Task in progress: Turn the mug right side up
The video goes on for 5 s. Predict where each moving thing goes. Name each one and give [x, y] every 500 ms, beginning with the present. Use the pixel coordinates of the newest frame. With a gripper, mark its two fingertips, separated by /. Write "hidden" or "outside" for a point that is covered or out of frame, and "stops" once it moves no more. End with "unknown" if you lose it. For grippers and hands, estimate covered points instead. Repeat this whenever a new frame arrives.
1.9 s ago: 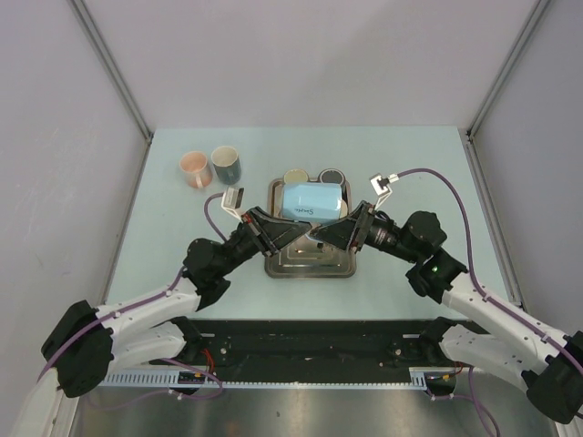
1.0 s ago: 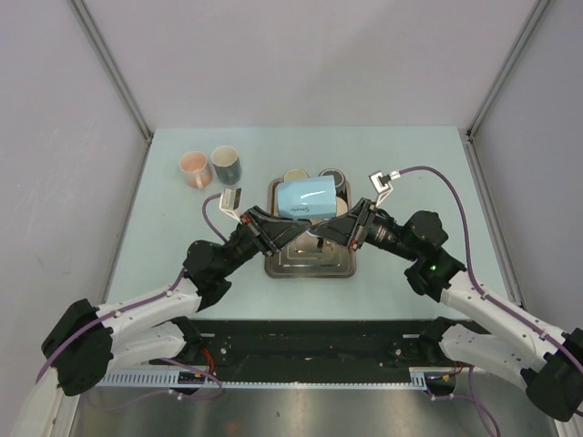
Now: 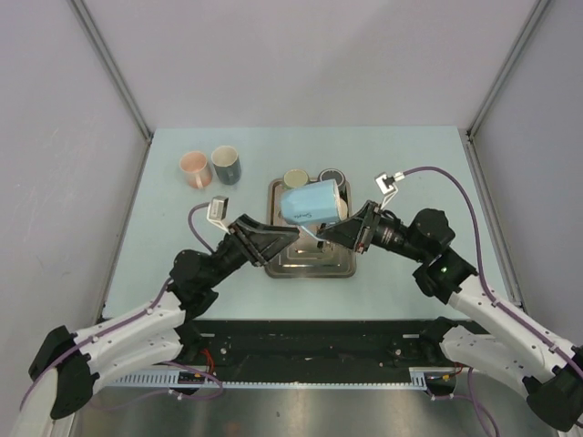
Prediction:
light blue mug: [311, 203] [351, 169] hidden hidden [440, 161] stops
robot's left gripper: [297, 228]/[297, 232] [262, 230]/[264, 233] [255, 236]/[263, 237] [257, 243]/[267, 243] [262, 245]/[272, 245] [262, 244]/[272, 244] [262, 244]/[272, 244] [251, 247]/[274, 246] [266, 236]/[293, 236] [296, 228]/[318, 234] [308, 221]/[330, 230]
robot's right gripper: [319, 230]/[319, 229] [378, 175]/[381, 176] [416, 161]/[420, 162] [427, 164]/[430, 166] [430, 168]/[434, 169] [432, 170]/[438, 173] [426, 167]/[445, 175] [390, 169]/[416, 176] [364, 217]/[391, 219] [371, 225]/[397, 227] [374, 226]/[400, 229]

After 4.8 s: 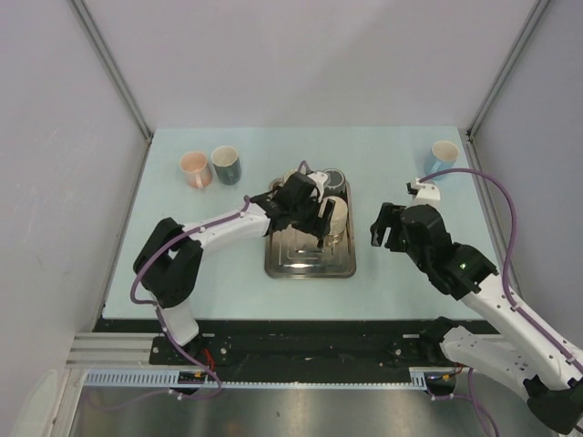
cream mug with black handle: [332, 217] [332, 217] [332, 217] [332, 217] [333, 217] [333, 217] [333, 219] [333, 223] [328, 211] [322, 198] [318, 195]
robot's left gripper: [306, 222]/[329, 231] [313, 221]/[330, 229] [318, 223]/[331, 230] [320, 227]/[327, 231] [319, 222]/[330, 228] [321, 224]/[327, 228] [323, 225]/[325, 227] [322, 233]/[324, 235] [320, 224]/[323, 226] [316, 223]/[317, 223] [310, 213]/[310, 213]
robot's right gripper: [373, 227]/[399, 229] [376, 225]/[402, 228] [377, 227]/[403, 230] [378, 228]/[403, 231] [378, 228]/[403, 231] [379, 228]/[403, 231] [379, 228]/[404, 231] [381, 227]/[405, 230] [377, 232]/[401, 234] [355, 235]/[371, 233] [335, 242]/[345, 239]

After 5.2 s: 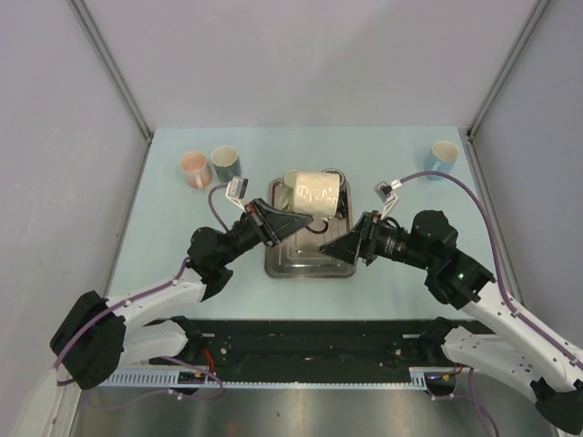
cream mug with black handle: [317, 195] [317, 195] [318, 195] [318, 194] [318, 195] [319, 197] [320, 196] [316, 195] [317, 199] [322, 200] [332, 197]
robot's left gripper: [312, 217]/[311, 217] [316, 221]/[316, 221] [316, 219]/[316, 220] [315, 218]/[315, 218] [316, 220]/[316, 221] [319, 223]/[319, 223] [318, 222]/[318, 223] [317, 221]/[316, 222] [318, 225]/[317, 226] [314, 226]/[313, 228] [302, 226]/[301, 229]
robot's right gripper: [320, 247]/[330, 243] [312, 229]/[323, 227] [311, 227]/[317, 226] [311, 226]/[315, 225] [316, 227]/[318, 226] [321, 226]/[323, 225] [318, 225]/[323, 223] [318, 224]/[319, 223] [321, 227]/[323, 227] [326, 228]/[327, 228] [334, 224]/[336, 224]

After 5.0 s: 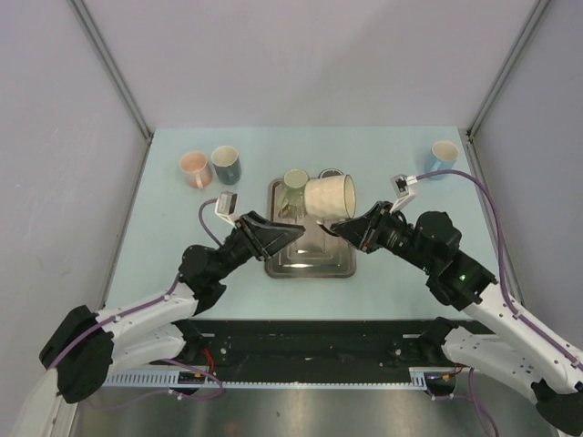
cream mug with black handle: [330, 198] [366, 170] [419, 180] [437, 188] hidden hidden hidden [448, 189] stops
robot's left gripper: [303, 226]/[301, 229] [288, 231]/[286, 234] [272, 240]/[275, 243] [267, 249]/[271, 251] [264, 254]/[270, 256] [263, 253]/[270, 254] [263, 253]/[271, 254] [261, 252]/[269, 254] [247, 245]/[269, 240] [253, 220]/[279, 218] [261, 234]/[286, 237]
robot's right gripper: [333, 225]/[335, 224] [364, 196]/[367, 197] [417, 201]/[421, 203] [441, 210]/[444, 211] [439, 215]/[442, 216] [440, 203]/[443, 204] [439, 202]/[445, 205] [434, 194]/[449, 202] [361, 185]/[384, 186] [345, 211]/[364, 209] [341, 205]/[356, 202]

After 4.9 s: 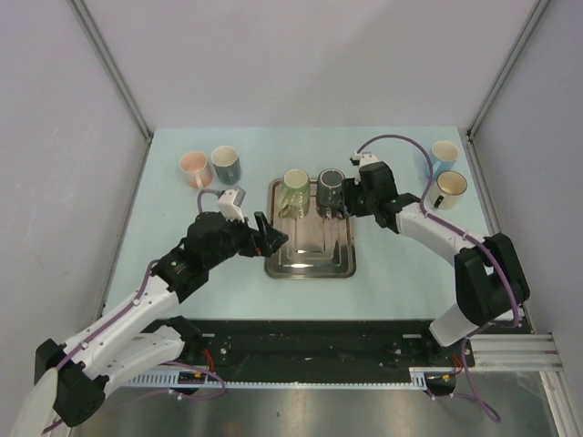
robot's left gripper: [261, 233]/[286, 236] [264, 243]/[287, 247] [264, 243]/[288, 248] [264, 243]/[288, 248] [264, 244]/[288, 248] [264, 243]/[288, 248] [264, 244]/[288, 248] [264, 245]/[287, 250] [263, 243]/[286, 249] [268, 243]/[289, 247] [289, 243]/[298, 247]
robot's right gripper: [343, 207]/[358, 204] [334, 200]/[354, 194] [332, 198]/[350, 193] [325, 206]/[341, 200] [326, 197]/[341, 192] [327, 197]/[338, 194] [329, 199]/[336, 197] [331, 200]/[333, 199] [337, 201]/[340, 201] [343, 202]/[346, 202] [327, 205]/[328, 206]

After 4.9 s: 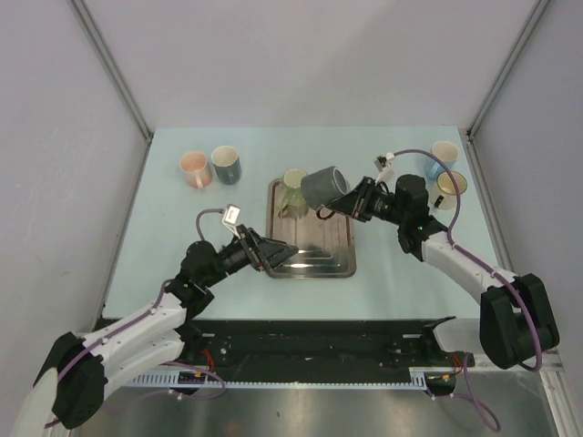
dark grey mug with white markings: [323, 188] [310, 195] [301, 199] [301, 200] [302, 199] [304, 199] [306, 200] [307, 201] [303, 201] [300, 199] [298, 199]
robot's left gripper: [286, 244]/[297, 247] [307, 241]/[310, 250] [305, 228]/[308, 236] [307, 228]/[308, 231] [310, 226]/[310, 228] [310, 226]/[310, 227] [310, 227]/[310, 228] [307, 227]/[308, 228] [304, 226]/[305, 227] stops
robot's right gripper: [328, 204]/[330, 205] [314, 212]/[314, 212] [306, 222]/[306, 222] [307, 222]/[307, 222] [308, 222]/[308, 221] [308, 222]/[308, 221] [308, 225]/[310, 223] [307, 230]/[310, 226] [308, 226]/[308, 226] stops

